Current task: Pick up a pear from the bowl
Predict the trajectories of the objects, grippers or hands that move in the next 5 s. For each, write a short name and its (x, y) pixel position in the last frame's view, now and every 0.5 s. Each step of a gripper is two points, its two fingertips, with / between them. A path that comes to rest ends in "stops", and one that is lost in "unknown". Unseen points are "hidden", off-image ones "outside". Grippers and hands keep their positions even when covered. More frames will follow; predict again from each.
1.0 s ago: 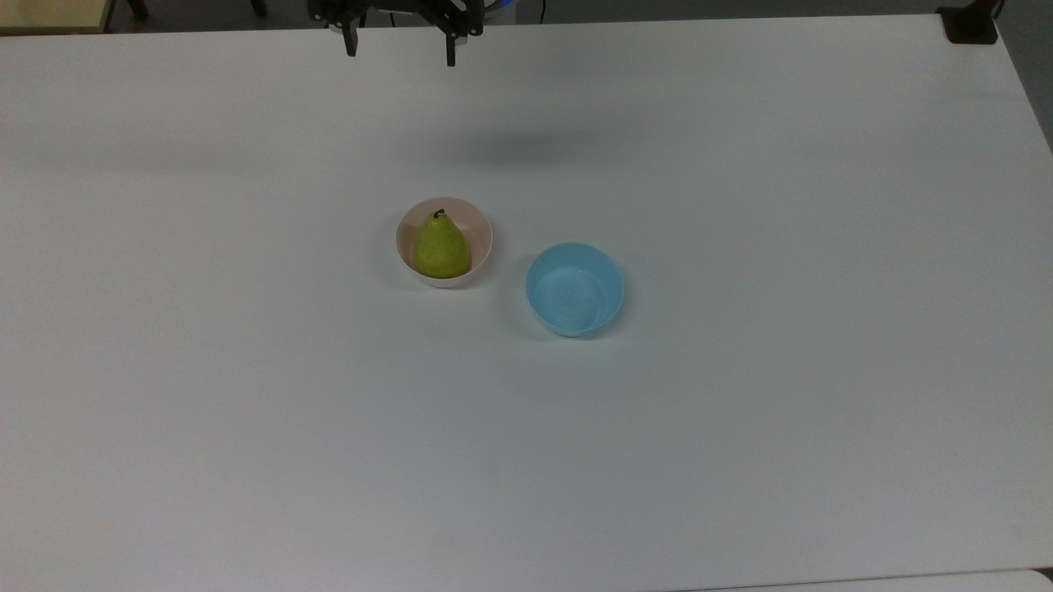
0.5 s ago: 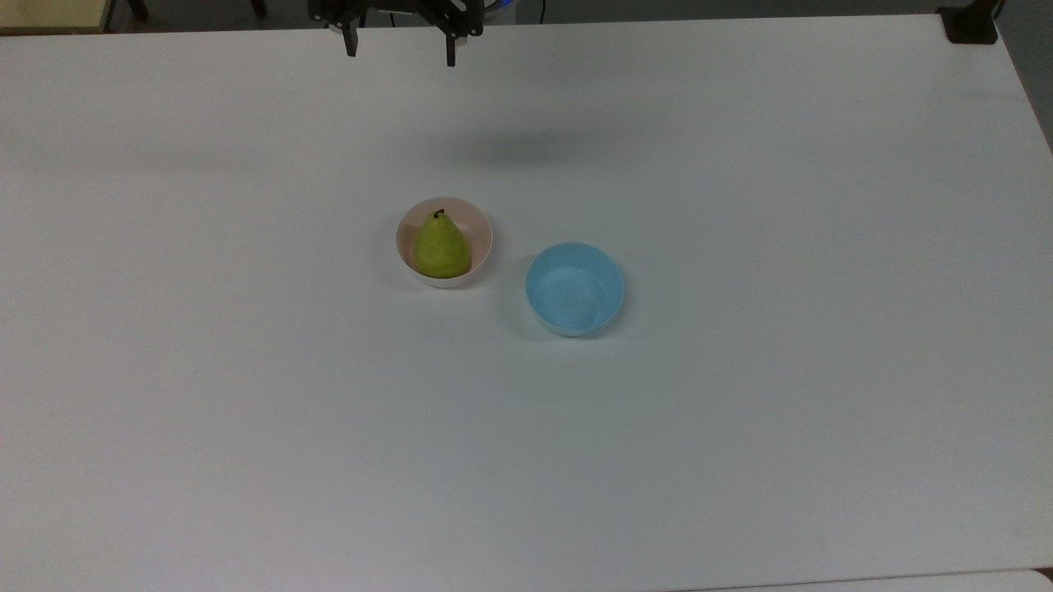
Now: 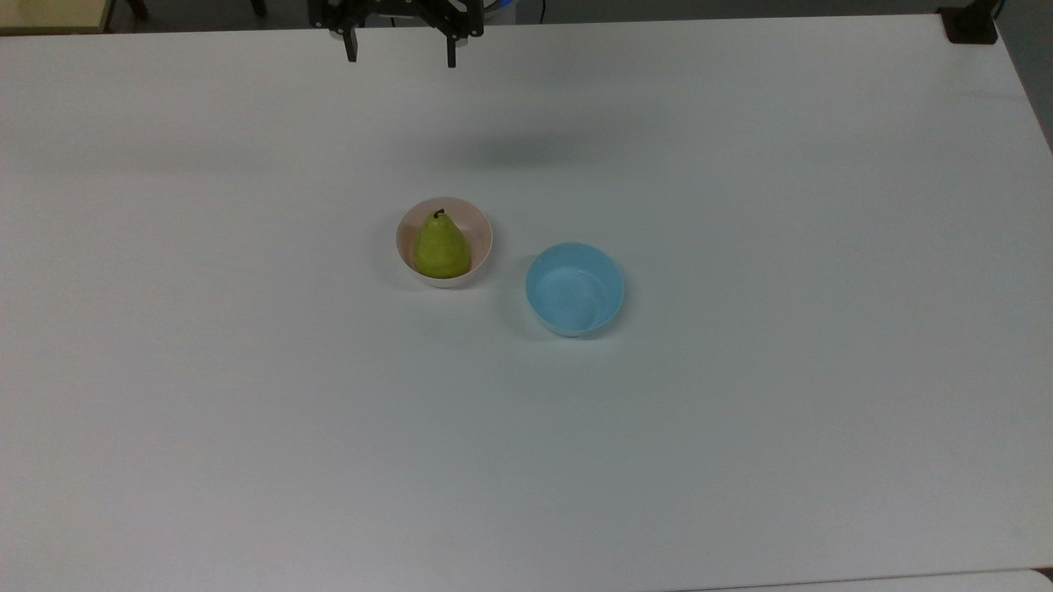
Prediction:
green pear: (441, 247) (441, 247) (441, 247) (441, 247) (441, 247) (444, 248) (447, 228) (414, 216) (325, 218) (267, 248) (264, 251)
gripper: (357, 58)/(447, 62) (359, 124)/(443, 119) (380, 178)/(457, 171) (403, 220)/(475, 213) (415, 241)/(475, 235) (420, 246)/(465, 241) (422, 225)/(467, 221) (397, 208)/(446, 205) (297, 202)/(346, 202) (243, 240)/(289, 242) (221, 235)/(295, 239)

